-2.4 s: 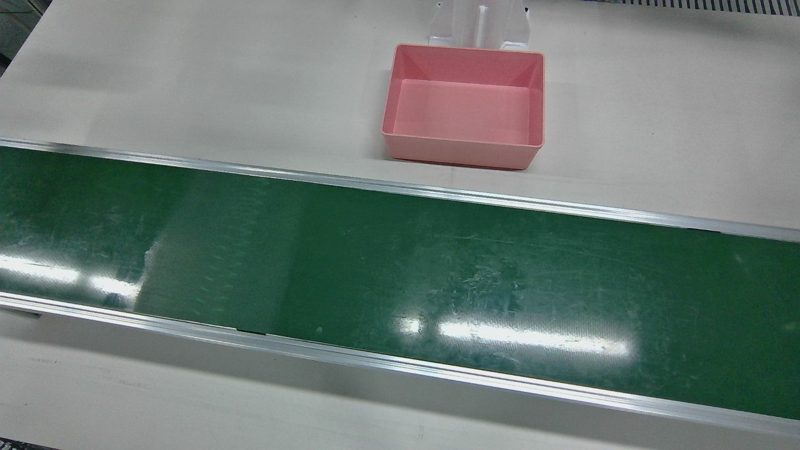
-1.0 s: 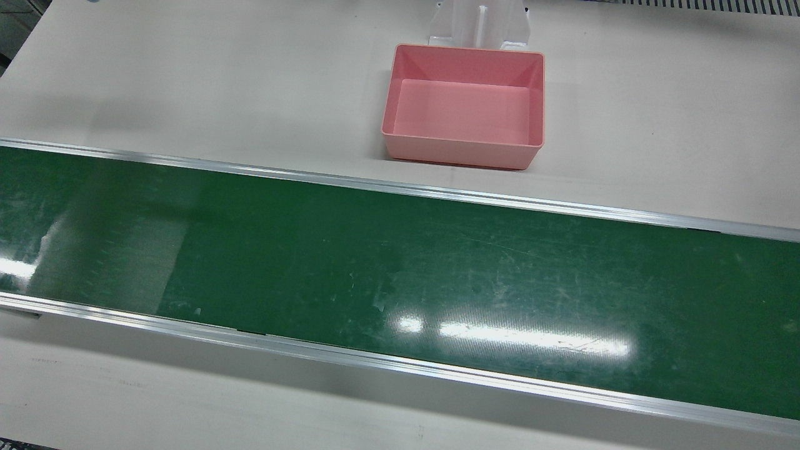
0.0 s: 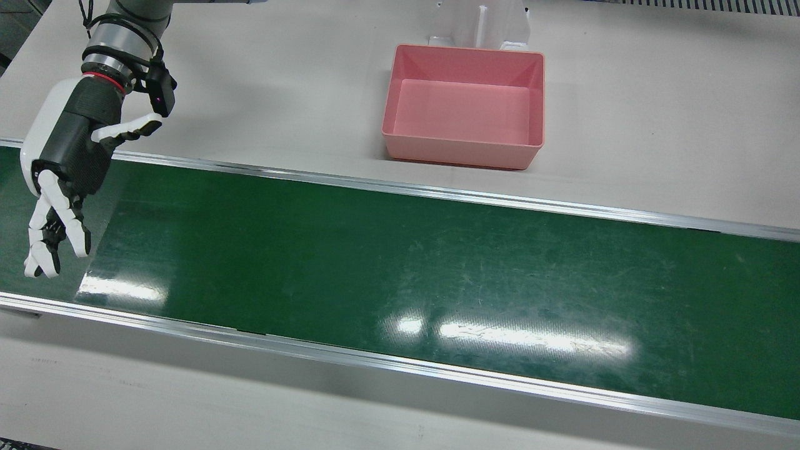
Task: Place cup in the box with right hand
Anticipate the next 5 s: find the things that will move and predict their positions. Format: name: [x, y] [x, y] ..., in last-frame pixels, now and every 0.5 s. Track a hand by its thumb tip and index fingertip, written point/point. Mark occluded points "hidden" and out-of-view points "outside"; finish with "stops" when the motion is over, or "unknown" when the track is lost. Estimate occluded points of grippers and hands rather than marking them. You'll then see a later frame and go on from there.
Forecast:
light blue plastic cup: hidden [797, 312] [767, 306] [735, 300] [681, 293] [629, 285] [579, 278] [529, 270] [476, 262] [427, 256] [378, 250]
five-fingered robot hand: [160, 122]/[84, 255] [191, 155]/[116, 278] [212, 170]/[142, 287] [234, 185]/[168, 296] [248, 184]/[181, 294] [252, 183]/[186, 293] [252, 181]/[186, 293] [250, 180]/[184, 293] [241, 182]/[171, 295] [250, 186]/[176, 296] [259, 190]/[181, 296]

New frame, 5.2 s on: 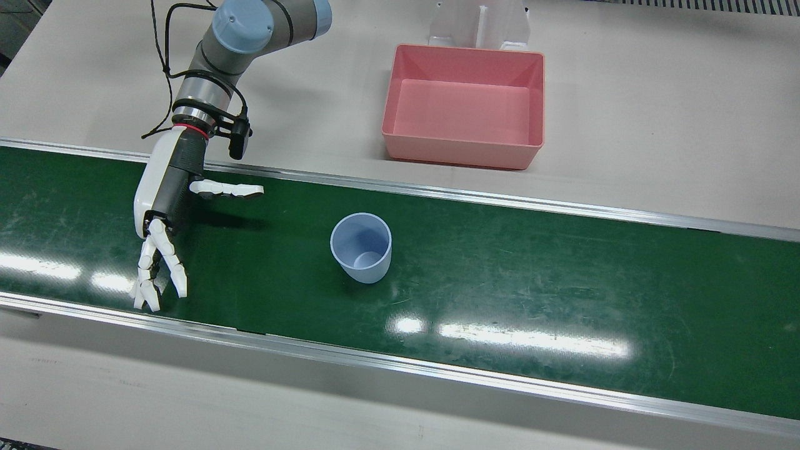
light blue plastic cup: [361, 248] [316, 242] [270, 236] [234, 229] [210, 222] [223, 194] [293, 136] [367, 86] [449, 51] [463, 70] [476, 91]
five-fingered robot hand: [262, 191]/[182, 296] [264, 192]/[187, 295] [265, 192]/[192, 294] [259, 197]/[197, 288] [245, 207]/[202, 276] [265, 189]/[236, 245] [333, 131]/[312, 188] [398, 77]/[393, 135] [456, 31]/[482, 91] [455, 24]/[491, 83] [452, 18]/[498, 75]

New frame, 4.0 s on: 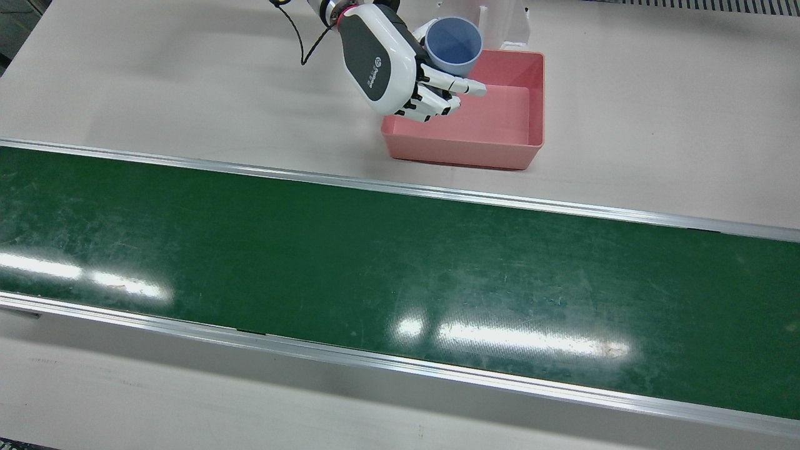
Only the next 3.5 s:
light blue plastic cup: [451, 50] [464, 71] [476, 92] [484, 100] [488, 94] [492, 89] stops
five-fingered robot hand: [458, 30]/[485, 90] [455, 24]/[491, 83] [452, 18]/[498, 75] [450, 15]/[501, 71] outside outside outside outside

